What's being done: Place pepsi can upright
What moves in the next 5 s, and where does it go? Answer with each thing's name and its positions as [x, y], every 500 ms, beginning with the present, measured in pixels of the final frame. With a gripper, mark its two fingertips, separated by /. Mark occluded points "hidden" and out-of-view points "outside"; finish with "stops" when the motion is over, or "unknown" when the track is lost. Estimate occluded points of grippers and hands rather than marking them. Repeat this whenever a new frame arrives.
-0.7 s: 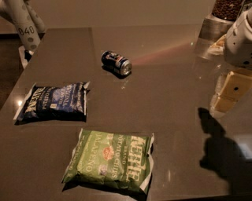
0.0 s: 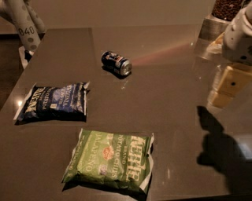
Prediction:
robot gripper: [212, 110]/[207, 50] [182, 97]/[186, 48] [152, 85]/[164, 45] [125, 74]/[145, 44] [105, 67]/[131, 46] [102, 68]/[129, 47] [100, 69]/[127, 49] [98, 71]/[126, 51] [97, 73]/[125, 53] [99, 72]/[123, 55] [106, 69]/[119, 57]

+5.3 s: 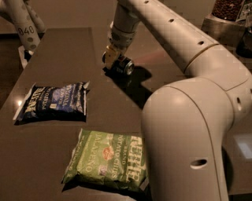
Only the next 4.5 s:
blue pepsi can: [118, 64] [125, 58] [128, 57] [131, 57] [131, 55] [131, 54] [132, 57] [133, 59] stops
robot gripper: [108, 67]/[120, 56] [114, 61]/[125, 50] [117, 60]/[127, 48] [119, 59]/[130, 47] [119, 55]/[131, 44] [120, 53]/[133, 43] [122, 54]/[136, 45] [123, 56]/[138, 48] [124, 58]/[140, 49] [122, 58]/[140, 49]

